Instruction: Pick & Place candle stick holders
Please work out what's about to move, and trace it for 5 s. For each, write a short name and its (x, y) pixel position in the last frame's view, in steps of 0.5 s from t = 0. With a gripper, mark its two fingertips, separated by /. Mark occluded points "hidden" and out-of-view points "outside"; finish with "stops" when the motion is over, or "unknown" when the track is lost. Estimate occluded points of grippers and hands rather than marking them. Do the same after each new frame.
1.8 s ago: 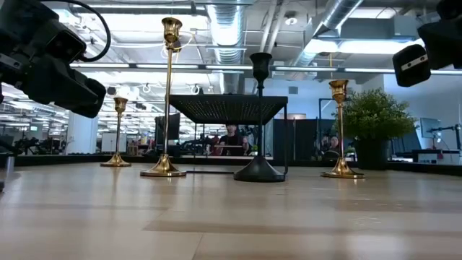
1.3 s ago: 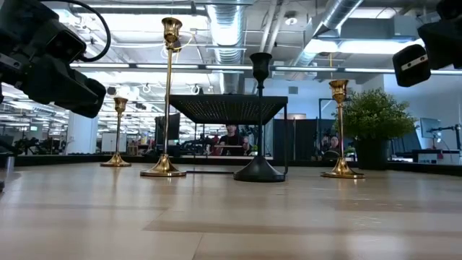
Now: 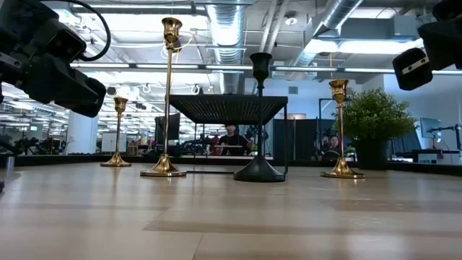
robot's left gripper: (94, 99)/(93, 98) (96, 94)/(95, 94) (96, 95)/(95, 94) (97, 93)/(96, 93) (97, 92)/(96, 92) (98, 89)/(97, 89) (109, 50)/(109, 50) (120, 55)/(119, 54) (134, 72)/(134, 71) (146, 75)/(146, 74) (165, 77)/(162, 75)
robot's right gripper: (420, 34)/(420, 34) (420, 34)/(420, 34) (420, 34)/(420, 34) (420, 34)/(420, 34) (420, 34)/(420, 34) (408, 38)/(408, 38) (398, 31)/(398, 31) (389, 32)/(389, 32) stops

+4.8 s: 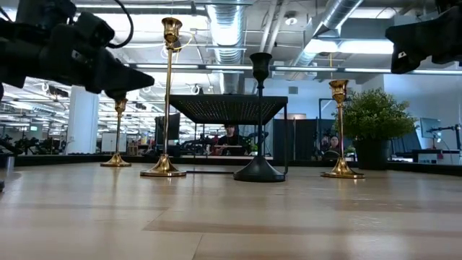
tall gold candlestick holder: (167, 97) (167, 97) (167, 97) (167, 96) (174, 73) (183, 43) (195, 14) (205, 40) (215, 53) (221, 63) (215, 69)
robot's left gripper: (154, 79)/(153, 78) (174, 80)/(170, 77) (176, 77)/(174, 75) (175, 75)/(175, 74) (173, 73)/(173, 72) (191, 15)/(191, 14) outside (208, 26)/(208, 26) (213, 49)/(214, 48) (224, 57)/(225, 57) (218, 63)/(219, 63)

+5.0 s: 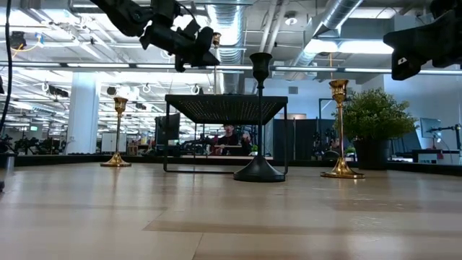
robot's left gripper: (218, 63)/(219, 63) (221, 64)/(221, 64) (222, 63)/(223, 62) (226, 69)/(227, 68) (223, 70)/(226, 69) (214, 61)/(220, 57) (192, 41)/(196, 38) (175, 43)/(175, 43) (163, 16)/(163, 15) (157, 21)/(157, 21) (164, 35)/(164, 34)

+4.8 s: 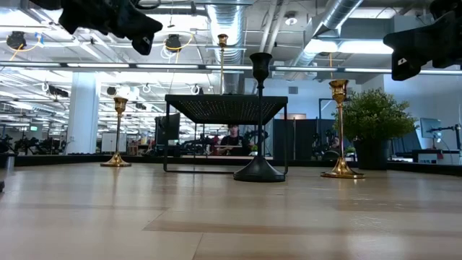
robot's left gripper: (161, 28)/(161, 28) (166, 39)/(166, 38) (167, 32)/(167, 32) (167, 28)/(167, 28) (167, 25)/(166, 25) (165, 19)/(165, 18) stops
robot's right gripper: (384, 41)/(384, 41) (385, 41)/(385, 41) (420, 22)/(420, 22) outside outside outside outside outside outside outside outside

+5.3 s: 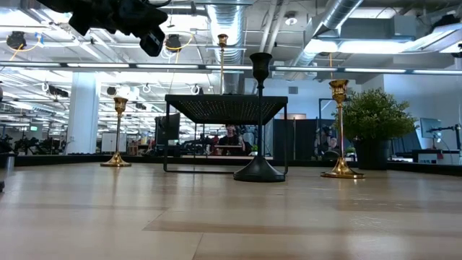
tall gold candlestick holder: hidden hidden hidden hidden (387, 14) (320, 12) (279, 28) (259, 46) (247, 59) (249, 68) (251, 71)
robot's left gripper: (166, 18)/(166, 18) (166, 18)/(166, 18) (171, 25)/(171, 25) outside (160, 9)/(160, 9) stops
robot's right gripper: outside outside outside outside outside outside outside (253, 29)/(253, 29) (240, 46)/(240, 46) (243, 59)/(243, 59) (245, 61)/(245, 61)

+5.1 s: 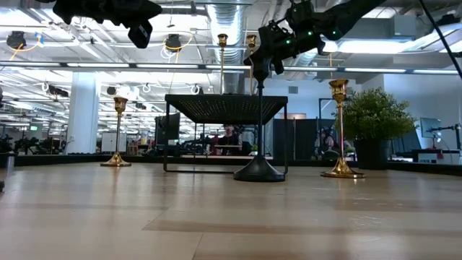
robot's right gripper: (245, 62)/(245, 62) (244, 62)/(244, 62) (242, 61)/(243, 62) (249, 52)/(253, 57) (286, 35)/(287, 41) (319, 16)/(317, 20) (332, 35)/(331, 39) (331, 52)/(330, 56) (338, 45)/(336, 50) (366, 62)/(365, 66) (351, 50)/(348, 54)

